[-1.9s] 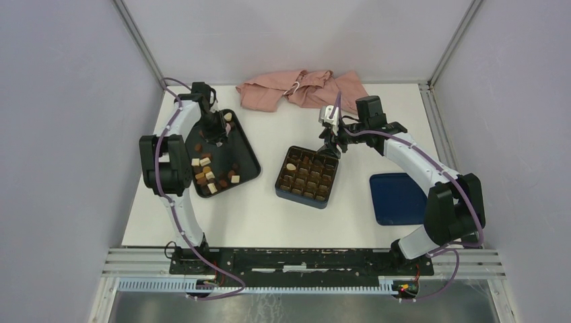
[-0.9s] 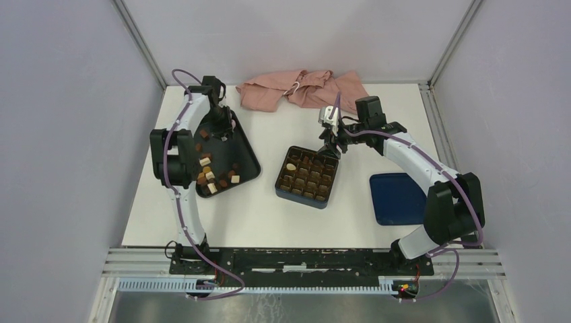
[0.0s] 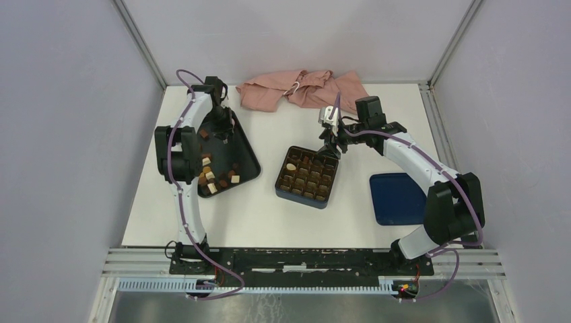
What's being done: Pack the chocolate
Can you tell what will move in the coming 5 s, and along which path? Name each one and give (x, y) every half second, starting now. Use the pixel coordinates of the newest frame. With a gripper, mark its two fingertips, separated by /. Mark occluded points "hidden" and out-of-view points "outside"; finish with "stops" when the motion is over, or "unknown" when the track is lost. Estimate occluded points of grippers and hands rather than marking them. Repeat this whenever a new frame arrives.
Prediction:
brown chocolate piece: hidden (230, 124) (245, 136) (279, 143) (300, 154) (300, 154) (300, 155) (299, 156) (296, 155) (295, 151) (296, 158)
robot's left gripper: (228, 141)/(233, 140) (225, 146)/(230, 145) (235, 165)/(240, 164) (265, 173)/(270, 174) (289, 184)/(293, 185) (289, 185)/(294, 186) (284, 184)/(289, 186) (283, 185)/(288, 187) (280, 187)/(285, 188) (280, 182)/(284, 184) (281, 186)/(286, 188)
robot's right gripper: (317, 152)/(319, 138) (317, 153)/(319, 138) (319, 156)/(322, 142) (327, 153)/(330, 139) (328, 153)/(331, 139) (327, 155)/(331, 141) (321, 161)/(323, 151) (317, 155)/(317, 154) (319, 143)/(319, 143) (317, 143)/(317, 143) (313, 157)/(313, 157)

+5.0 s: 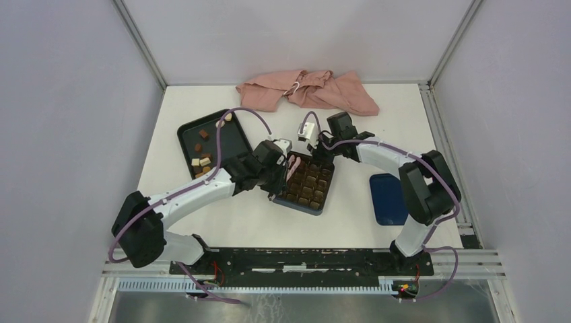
robot's left gripper: (281, 187)/(286, 188) (282, 190)/(287, 192) (283, 194)/(288, 195) (285, 193)/(290, 195) (284, 193)/(290, 195) (281, 183)/(287, 185) (221, 159)/(228, 156) (203, 150)/(209, 147) (203, 146)/(210, 143) (205, 151)/(211, 147) (206, 151)/(211, 149)
robot's right gripper: (313, 158)/(313, 157) (313, 157)/(314, 154) (320, 152)/(323, 147) stops

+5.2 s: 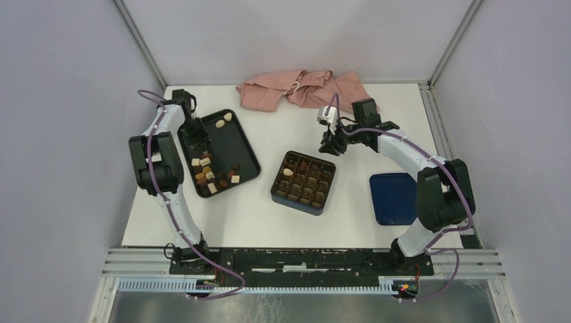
blue compartmented chocolate box: (303, 183) (303, 183) (303, 183) (303, 183) (306, 178) (309, 173) (312, 168) (311, 171) (305, 183) stops
brown chocolate piece: (302, 166) (302, 166) (302, 166) (302, 166) (304, 161) (307, 154) (309, 150) (308, 153) hidden hidden hidden
brown square chocolate: hidden hidden (224, 126) (257, 133) (275, 140) (286, 147) (297, 155) (311, 164) (314, 167) stops
robot's left gripper: (206, 151)/(211, 149) (206, 153)/(211, 151) (221, 161)/(225, 159) (250, 165)/(254, 165) (264, 179)/(268, 180) (271, 186)/(275, 187) (281, 189)/(285, 191) (291, 195)/(296, 197) (293, 195)/(298, 197) stops
robot's right gripper: (319, 150)/(321, 143) (319, 150)/(321, 143) (321, 155)/(324, 142) (319, 166)/(321, 155) (316, 164)/(317, 159) (319, 155)/(319, 155) (322, 143)/(322, 143) (321, 146)/(321, 146) (316, 159)/(316, 159) stops

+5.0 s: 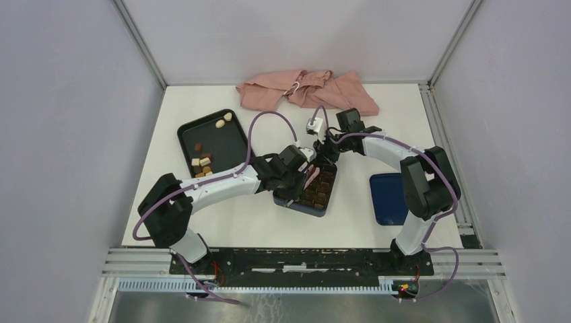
blue compartmented chocolate box: (306, 185) (306, 185) (306, 185) (306, 185) (307, 185) (308, 182) (312, 165) stops
brown chocolate piece: hidden hidden hidden hidden (305, 167) (306, 164) (309, 145) (311, 144) (311, 145) stops
brown square chocolate: (317, 169) (317, 170) (317, 170) (317, 170) (317, 170) (318, 167) (321, 157) stops
robot's left gripper: (297, 195)/(301, 197) (297, 196)/(301, 199) (296, 195)/(303, 198) (289, 182)/(294, 184) (275, 181)/(280, 183) (268, 181)/(274, 182) (263, 175)/(269, 176) stops
robot's right gripper: (315, 161)/(317, 156) (318, 158)/(321, 152) (319, 157)/(322, 150) (320, 160)/(322, 150) (318, 164)/(319, 158) (319, 159)/(319, 159) (324, 138)/(324, 138) (325, 138)/(325, 138) (324, 138)/(324, 138) (323, 139)/(323, 139) (330, 144)/(330, 144)

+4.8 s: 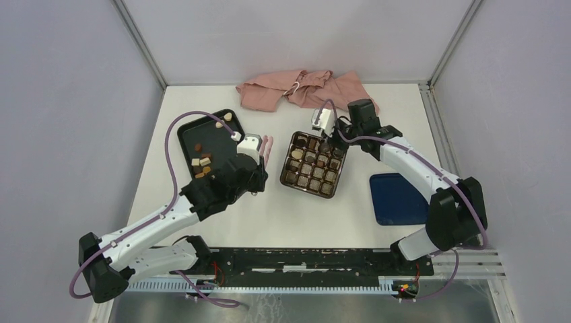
blue compartmented chocolate box: (314, 165) (315, 171) (313, 177) stops
brown chocolate piece: (312, 145) (315, 154) (314, 160) stops
brown square chocolate: (322, 158) (323, 167) (321, 173) stops
robot's left gripper: (261, 173)/(267, 174) (254, 172)/(260, 172) (236, 160)/(241, 159) (221, 142)/(226, 139) (222, 135)/(227, 132) (222, 135)/(228, 133) (226, 137)/(232, 135) (226, 136)/(233, 135) (227, 138)/(233, 137) (228, 138)/(233, 137) (226, 145)/(231, 144)
robot's right gripper: (326, 139)/(326, 139) (329, 149)/(329, 149) (327, 156)/(329, 150) (331, 145)/(336, 134) stops

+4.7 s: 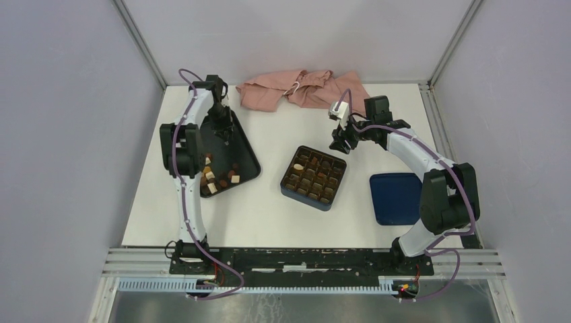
blue compartmented chocolate box: (313, 178) (313, 178) (313, 178) (313, 178) (313, 178) (313, 178) (313, 178) (313, 178) (313, 178) (313, 178) (315, 167)
brown chocolate piece: (314, 161) (314, 161) (314, 161) (314, 161) (314, 161) (314, 161) (314, 161) (314, 161) (314, 161) (314, 161) (312, 148)
brown square chocolate: (321, 175) (321, 175) (321, 175) (321, 175) (321, 175) (321, 175) (321, 175) (321, 175) (321, 175) (321, 175) (322, 163)
white oval chocolate: hidden (229, 130) (247, 137) (284, 155) (307, 170) (307, 176) (306, 179) (305, 180) (305, 180) (305, 180) (307, 171)
robot's left gripper: (229, 140)/(233, 139) (225, 148)/(230, 147) (233, 164)/(237, 163) (275, 189)/(279, 190) (289, 202)/(293, 204) (286, 204)/(290, 206) (283, 204)/(290, 207) (284, 198)/(289, 200) (270, 185)/(274, 186) (268, 181)/(272, 182) (264, 177)/(269, 177)
robot's right gripper: (330, 146)/(334, 135) (329, 147)/(333, 136) (328, 148)/(331, 136) (328, 149)/(331, 137) (329, 148)/(332, 135) (329, 148)/(332, 135) (329, 148)/(332, 135) (329, 148)/(332, 136) (326, 161)/(329, 149) (327, 159)/(328, 155) (327, 144)/(327, 144)

